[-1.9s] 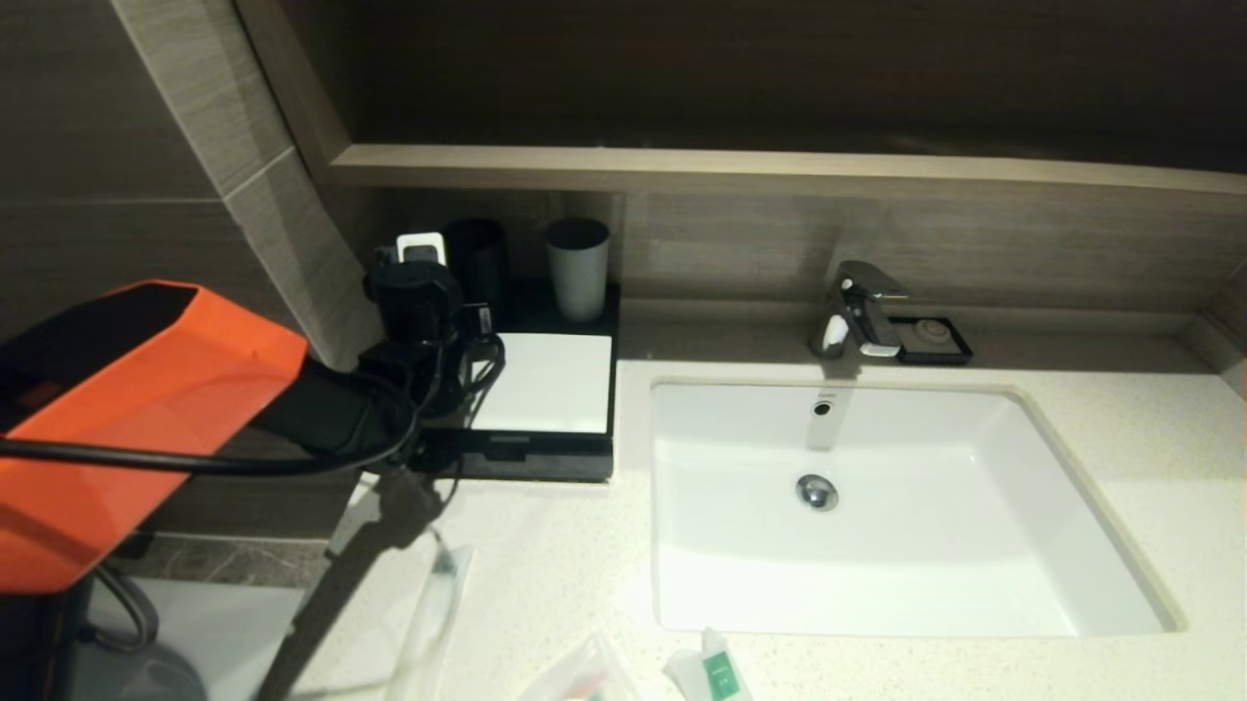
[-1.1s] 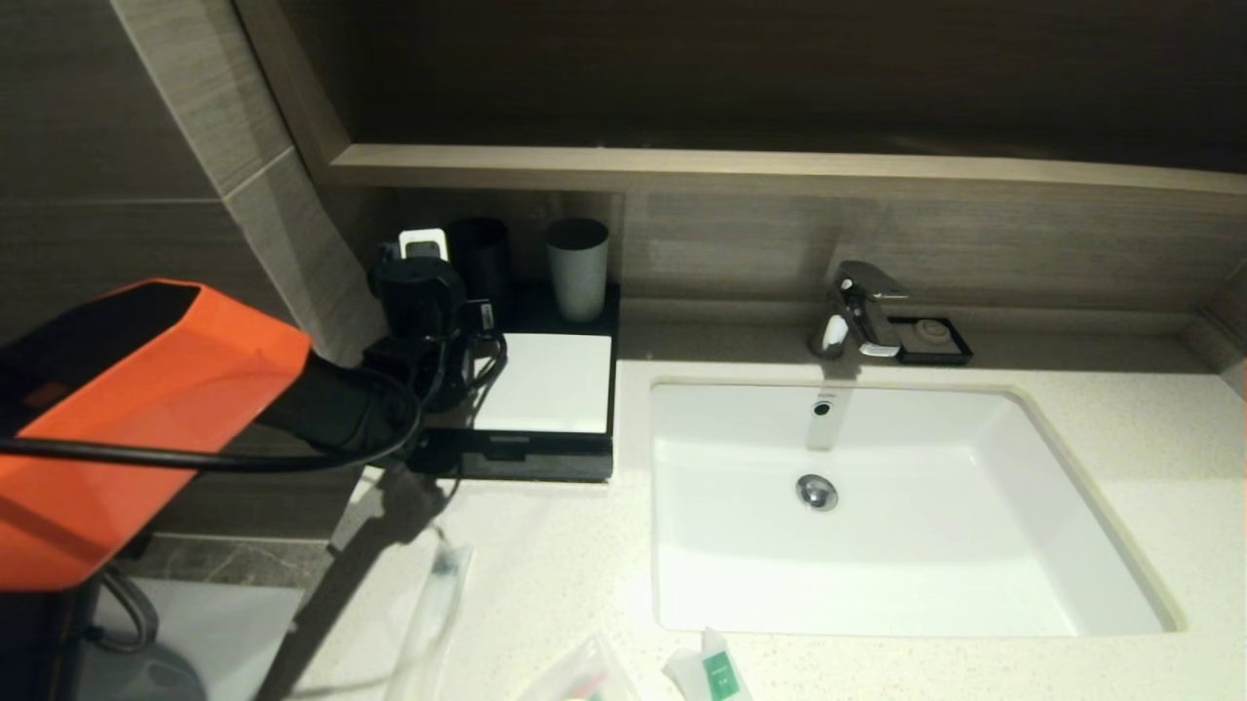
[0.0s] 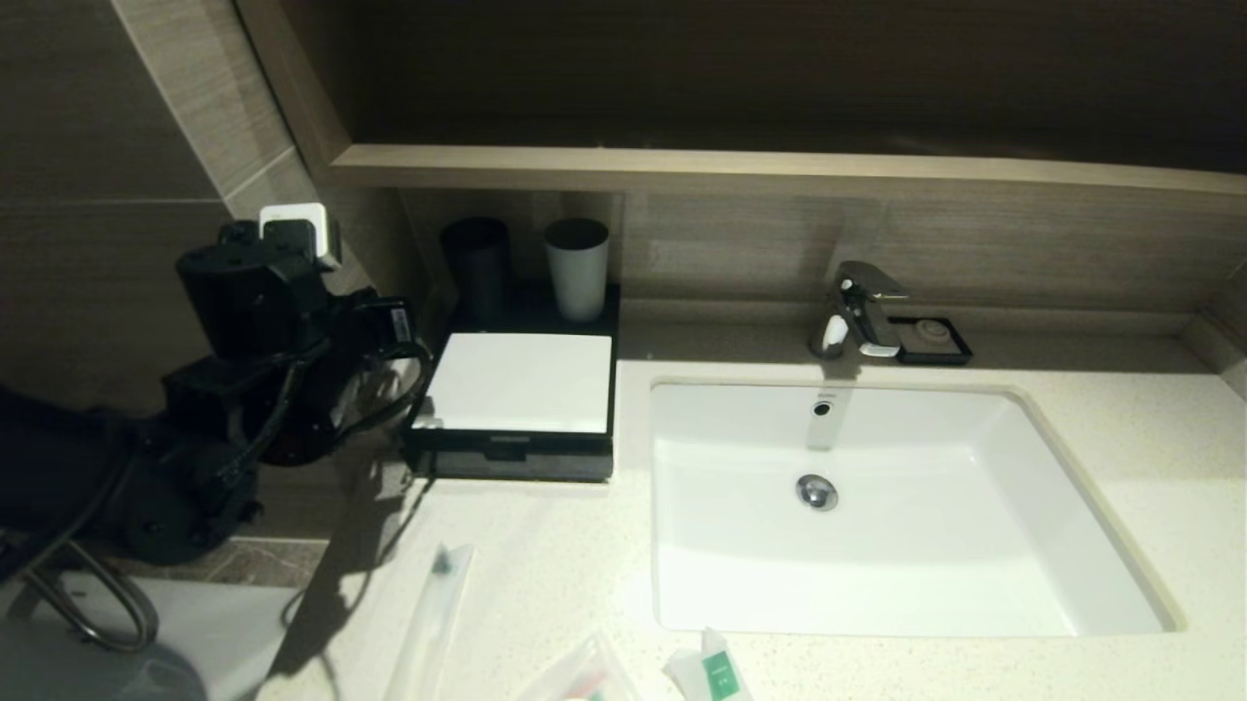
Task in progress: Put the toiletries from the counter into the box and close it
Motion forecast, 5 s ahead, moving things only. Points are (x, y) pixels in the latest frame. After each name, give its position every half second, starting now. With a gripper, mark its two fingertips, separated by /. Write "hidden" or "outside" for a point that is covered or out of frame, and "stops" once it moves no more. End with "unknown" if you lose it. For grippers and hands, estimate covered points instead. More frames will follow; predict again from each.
robot's left gripper: (366, 296)/(369, 296) (324, 306)/(328, 306) (301, 374)/(305, 374) (297, 482)/(300, 483) (358, 481)/(361, 481) (420, 472)/(422, 472) (452, 475)/(455, 475) (476, 484)/(479, 484) (463, 480)/(466, 480) (465, 460)/(468, 460) (481, 441)/(483, 441)

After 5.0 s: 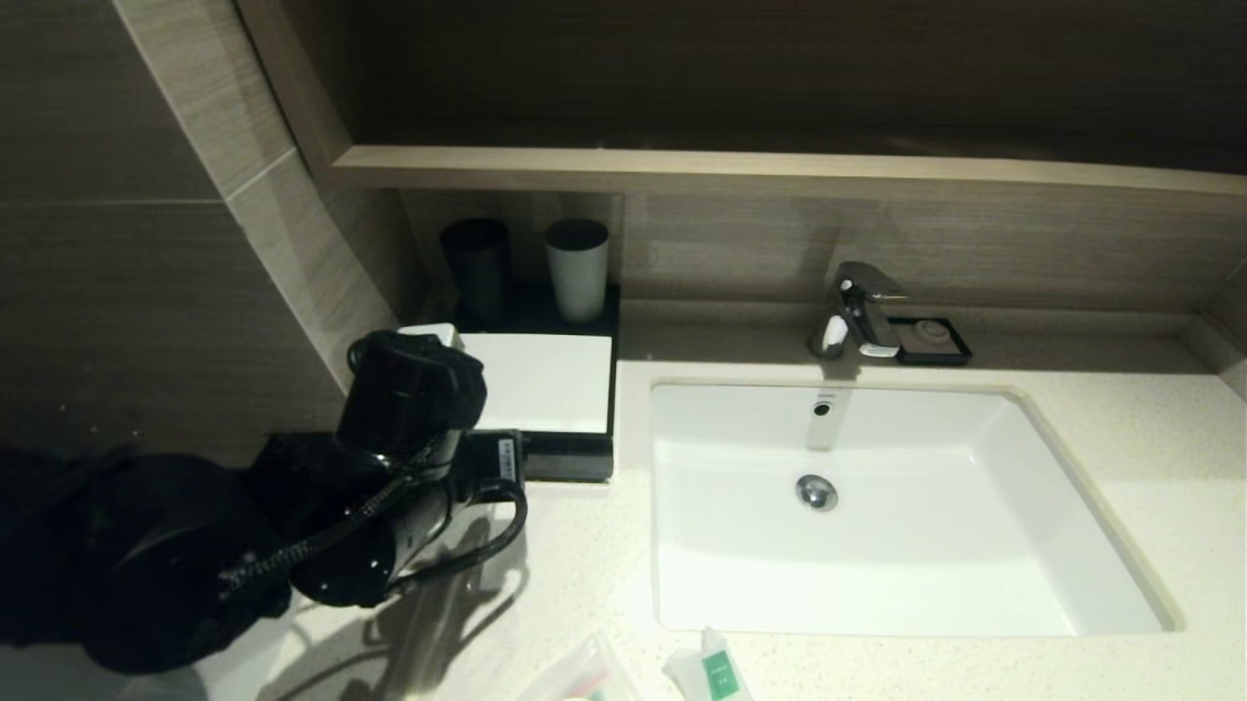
robot's left gripper: (481, 441)/(483, 441) (491, 438)/(494, 438) (496, 446)/(499, 445) (498, 447)/(501, 447) (498, 449)/(500, 449) (498, 454)/(500, 454) stops

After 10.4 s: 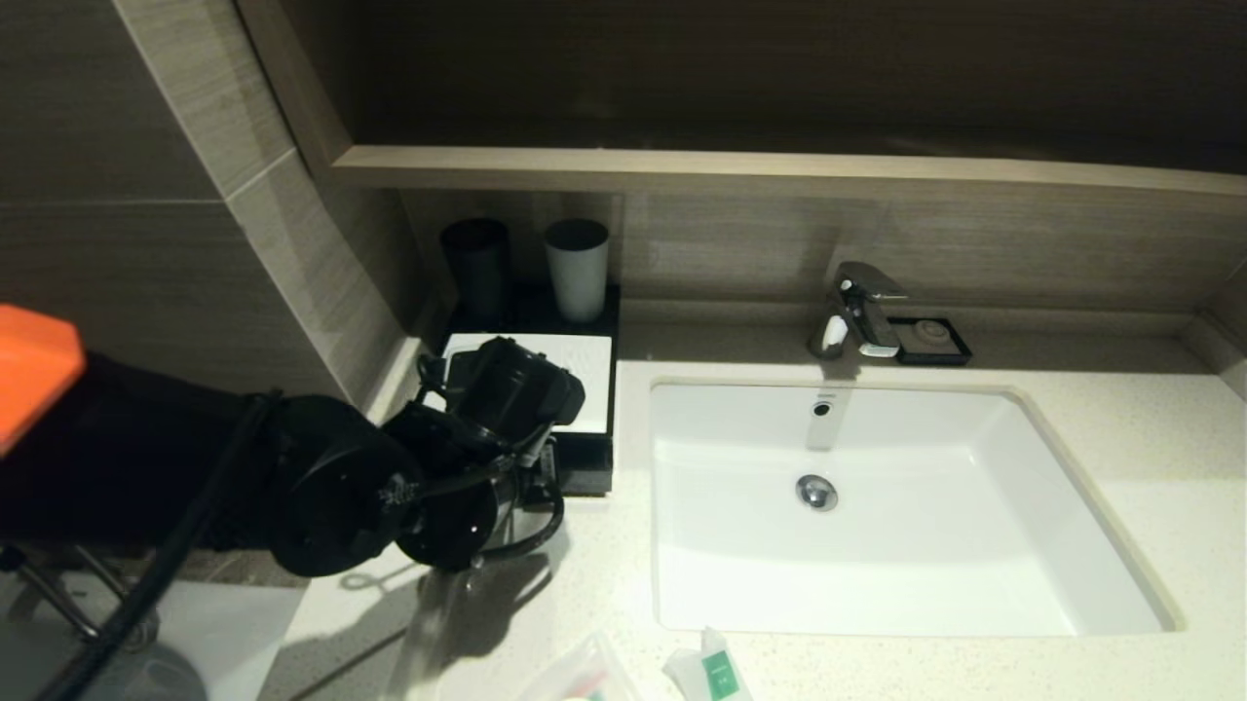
black toiletry box drawer: (512, 425) (512, 425) (512, 425) (512, 428) (509, 437) (506, 447) (506, 451) (505, 455) (504, 459) stops
robot's left gripper: (504, 464)/(507, 464) (508, 462)/(510, 462) (509, 464)/(512, 464) (513, 468)/(515, 468) (509, 478)/(511, 478) (504, 488)/(507, 488) (498, 497)/(501, 496) (494, 500)/(497, 500) (492, 502)/(494, 502) (488, 510)/(491, 510) (488, 512)/(491, 512)

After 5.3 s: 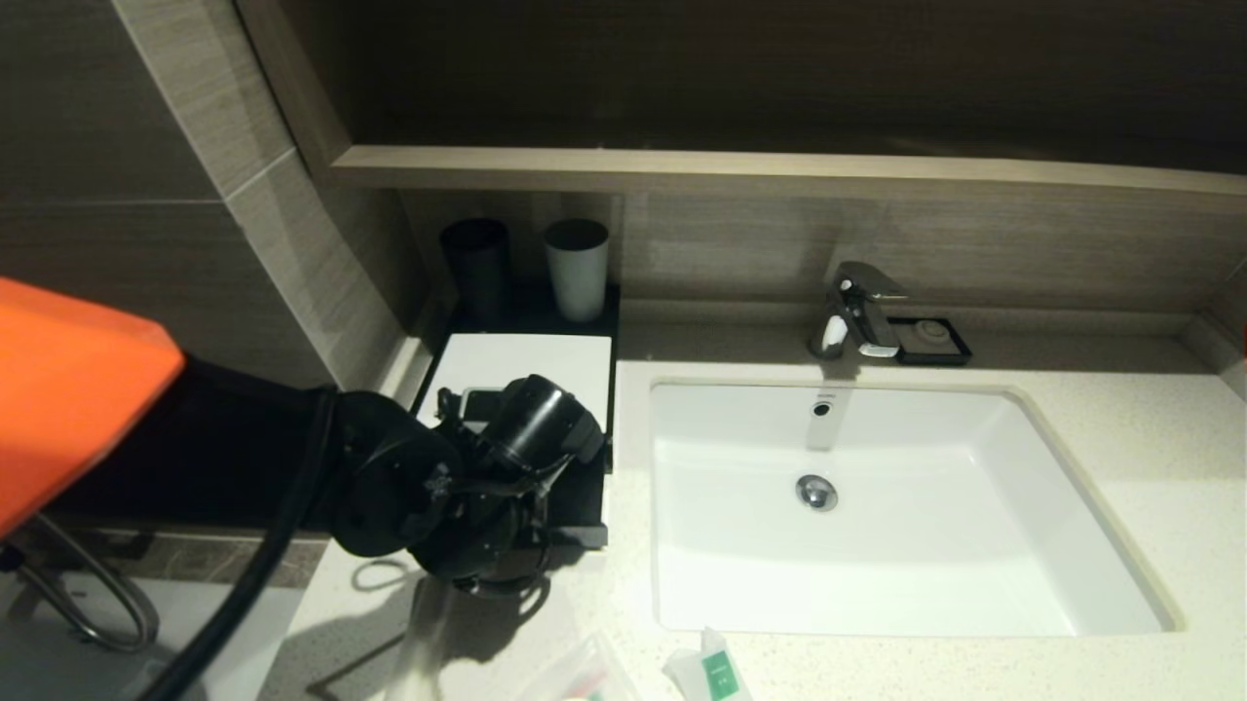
black toiletry box drawer: (503, 467) (503, 474) (501, 481) (500, 486) (499, 492) stops
robot's left gripper: (487, 514)/(490, 514) (485, 522)/(487, 522) (481, 532)/(484, 532) (479, 542)/(482, 543) (475, 548)/(478, 548) (473, 550)/(476, 550) (469, 553)/(472, 553) (464, 555)/(468, 555) (452, 540)/(455, 540) (383, 474)/(387, 474) (268, 391)/(271, 390)

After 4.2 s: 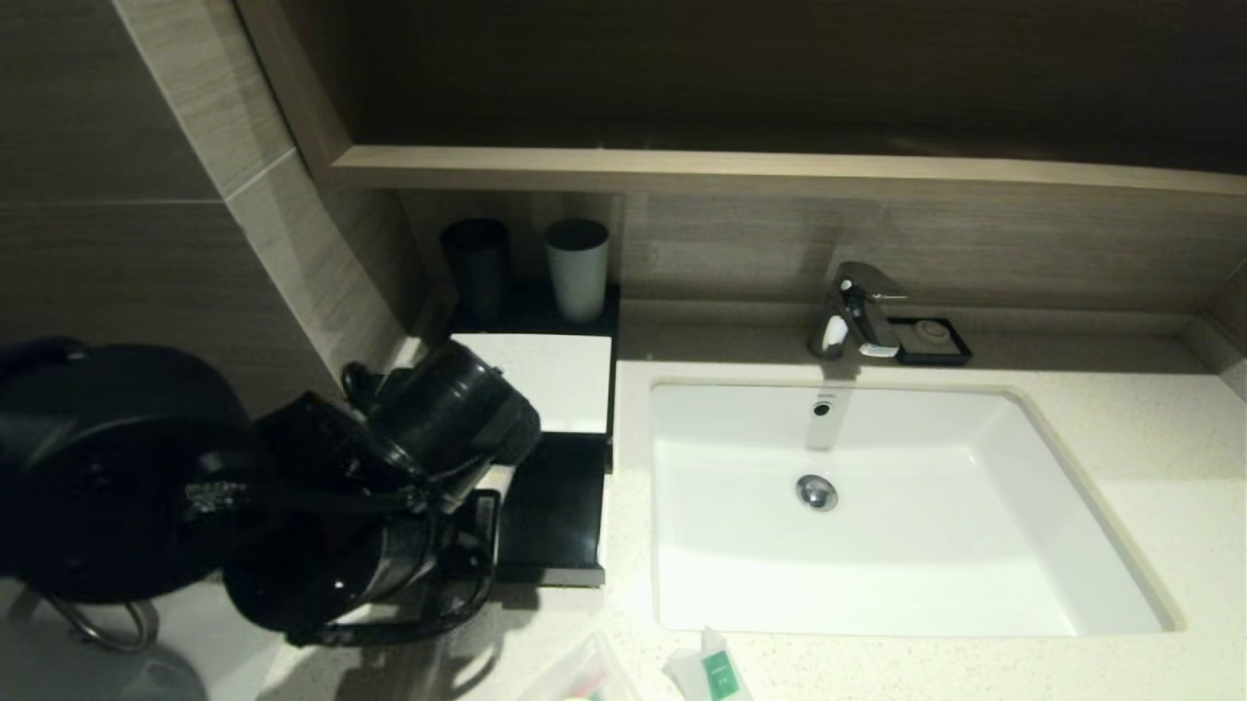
robot's left gripper: (437, 522)/(440, 522) (329, 437)/(332, 437) (255, 411)/(258, 411) (210, 586)/(213, 586) outside outside outside outside outside outside outside

